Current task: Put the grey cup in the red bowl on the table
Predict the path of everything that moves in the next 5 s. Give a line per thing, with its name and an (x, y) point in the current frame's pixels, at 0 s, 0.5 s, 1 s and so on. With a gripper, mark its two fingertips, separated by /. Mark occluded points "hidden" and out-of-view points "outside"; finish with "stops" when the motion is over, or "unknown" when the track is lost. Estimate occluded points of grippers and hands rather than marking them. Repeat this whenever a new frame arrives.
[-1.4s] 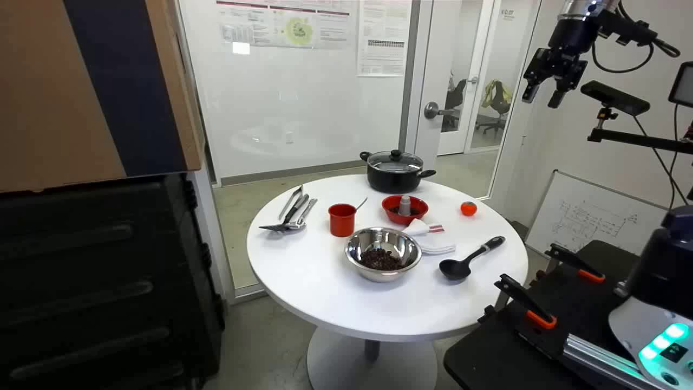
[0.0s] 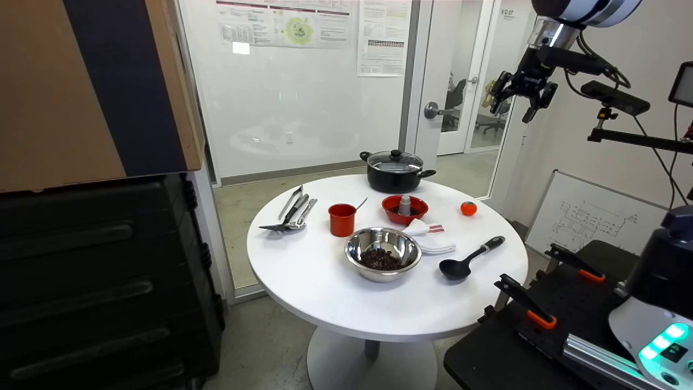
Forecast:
gripper: (524, 122)/(494, 117) (498, 148)/(469, 146) (463, 154)/(437, 152) (455, 162)/(428, 161) (455, 163)/(428, 161) (443, 172)/(418, 171) (433, 183)/(408, 182) (422, 189)/(398, 188) (416, 192)/(393, 191) stops

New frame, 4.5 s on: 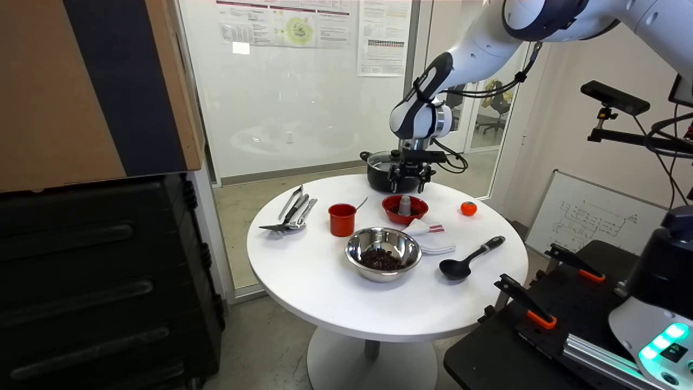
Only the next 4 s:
grey cup: (405, 206) (405, 206) (404, 204) (403, 201) (412, 187) (436, 176) (452, 192) (448, 209) (446, 215)
gripper: (419, 193)/(396, 193) (418, 196)/(395, 196) (413, 200)/(401, 200) (411, 200)/(403, 200) (413, 178)/(405, 177) (446, 167)/(437, 167) (460, 185)/(451, 185) (453, 210)/(444, 209) (456, 208)/(439, 206)

